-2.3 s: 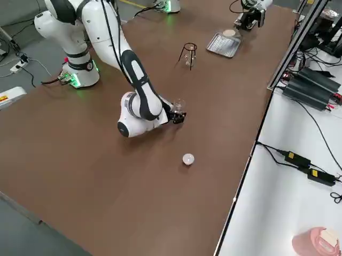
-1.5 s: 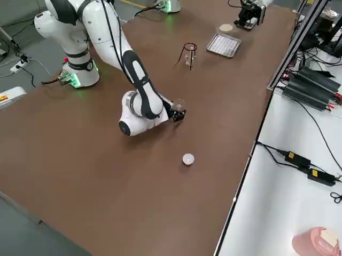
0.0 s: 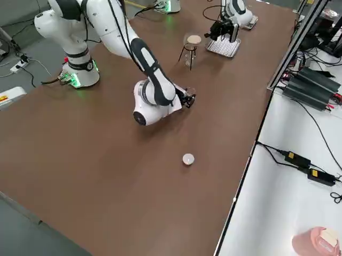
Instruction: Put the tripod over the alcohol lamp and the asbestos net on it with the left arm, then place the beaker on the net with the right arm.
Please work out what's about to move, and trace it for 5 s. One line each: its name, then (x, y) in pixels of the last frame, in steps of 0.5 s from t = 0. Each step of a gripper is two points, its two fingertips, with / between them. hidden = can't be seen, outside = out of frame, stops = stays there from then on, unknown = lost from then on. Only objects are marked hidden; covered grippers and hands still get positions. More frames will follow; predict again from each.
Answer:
asbestos net with white centre: (194, 39) (192, 42) (191, 44) hidden hidden hidden hidden hidden (190, 46) stops
clear glass beaker: (190, 95) (197, 82) (205, 68) (206, 61) (206, 57) (205, 53) (204, 50) (202, 44) (200, 40) (196, 38) (194, 37)
robot's left gripper: (206, 35)/(206, 35) (203, 39)/(203, 39) (202, 40)/(202, 40) (202, 41)/(202, 41) (201, 41)/(201, 42) (201, 41)/(201, 42) (203, 38)/(202, 45) (212, 34)/(212, 45) (223, 30)/(226, 38) (233, 17)/(239, 22) (240, 5)/(249, 6)
robot's right gripper: (194, 95)/(186, 90) (205, 82)/(197, 77) (209, 69)/(201, 65) (210, 61)/(202, 56) (210, 59)/(202, 55) (210, 55)/(202, 50) (209, 51)/(202, 46) (207, 46)/(200, 41) (203, 38)/(196, 33) (199, 37)/(193, 32) (198, 37)/(191, 33)

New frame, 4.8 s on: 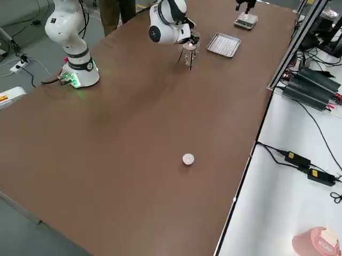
robot's left gripper: (237, 10)/(246, 13) outside outside outside outside outside outside outside outside stops

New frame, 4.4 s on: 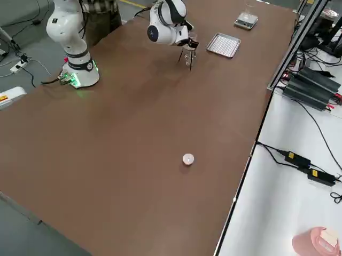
robot's right gripper: (197, 43)/(187, 36) (197, 44)/(187, 36) (197, 45)/(188, 37) (202, 44)/(192, 35) (218, 33)/(206, 30) (223, 38)/(207, 37) (226, 44)/(215, 36) (225, 50)/(227, 36) (217, 38)/(225, 23) (212, 32)/(222, 18) (195, 43)/(207, 32)

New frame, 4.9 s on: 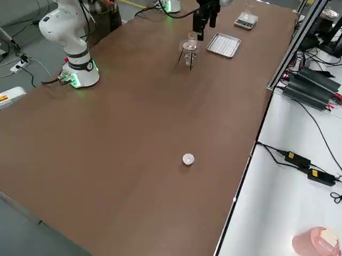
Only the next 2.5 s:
robot's right gripper: (200, 40)/(211, 28) (181, 48)/(193, 37) (181, 40)/(191, 29) (179, 32)/(189, 21) stops

